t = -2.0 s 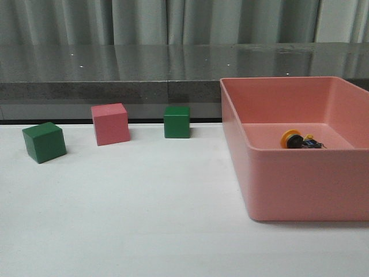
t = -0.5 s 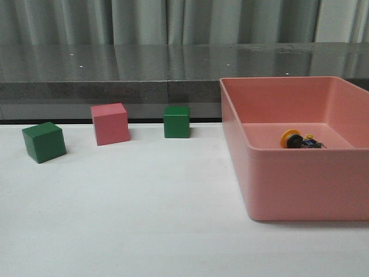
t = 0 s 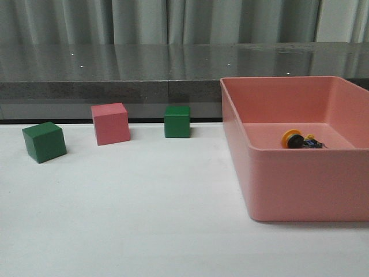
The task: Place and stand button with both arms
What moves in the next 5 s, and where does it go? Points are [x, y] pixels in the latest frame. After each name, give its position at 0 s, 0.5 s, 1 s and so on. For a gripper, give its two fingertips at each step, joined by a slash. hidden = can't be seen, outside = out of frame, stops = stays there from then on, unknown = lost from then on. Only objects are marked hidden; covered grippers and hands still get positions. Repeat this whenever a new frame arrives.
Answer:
yellow-capped push button: [303, 142] [303, 142] [303, 142] [303, 142] [301, 144] [269, 55] [173, 121] [130, 169] [127, 184] stops
robot's right gripper: outside [365, 43]/outside [320, 104]/[350, 100] [317, 116]/[346, 110] [322, 140]/[337, 137] [289, 37]/[302, 35] [169, 90]/[175, 82] [147, 176]/[151, 162] [137, 159]/[144, 133] [165, 34]/[177, 28] outside

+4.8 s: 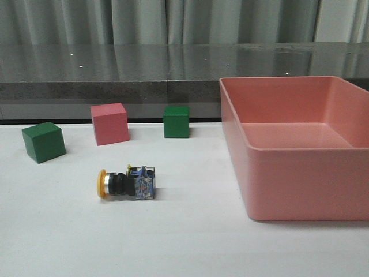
robot's left gripper: outside outside outside outside outside outside [48, 56]/[68, 63] [109, 104]/[107, 121] [117, 136]/[111, 151] [117, 135]/[110, 156] [121, 138]/[113, 165]

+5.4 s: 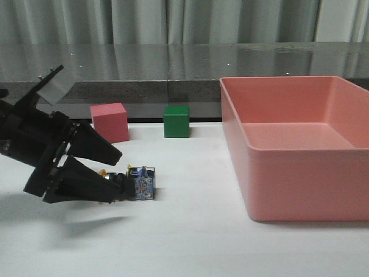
yellow-capped push button: [127, 184] [127, 184] [129, 179] [105, 103] [92, 113] [86, 154] [86, 161] [86, 168] [86, 171] stops
robot's left gripper: [126, 166]/[120, 192] [130, 181]/[127, 201] [131, 180]/[128, 191] [101, 102]/[94, 112] [92, 104]/[80, 117] [89, 144]/[76, 157] [88, 157]/[75, 169] [89, 156]/[73, 171] [92, 131]/[66, 156] [61, 52]/[58, 61] outside

